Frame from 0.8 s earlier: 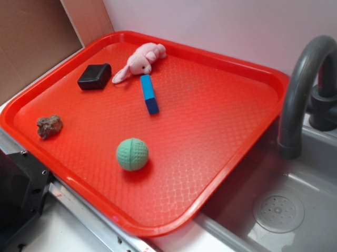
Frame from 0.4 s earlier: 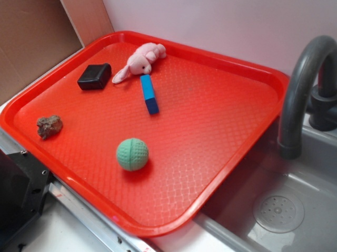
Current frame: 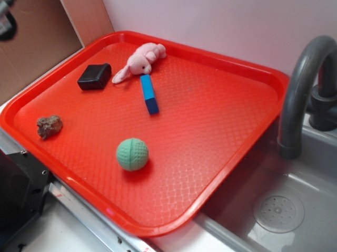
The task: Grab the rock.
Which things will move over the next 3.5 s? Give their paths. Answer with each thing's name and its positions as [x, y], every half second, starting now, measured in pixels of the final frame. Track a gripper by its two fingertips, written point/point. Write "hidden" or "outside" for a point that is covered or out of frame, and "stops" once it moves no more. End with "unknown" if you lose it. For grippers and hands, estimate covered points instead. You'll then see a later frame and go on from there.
brown rock: [50, 127] [50, 127] [50, 127] [50, 127] [50, 127] [50, 127] [49, 127] [45, 101]
robot's right gripper: outside/[10, 31] [7, 56]/[37, 62] [26, 78]/[53, 84] [41, 96]/[65, 104] [47, 113]/[69, 121] [49, 125]/[70, 135] [49, 126]/[67, 135] [46, 91]/[64, 98]

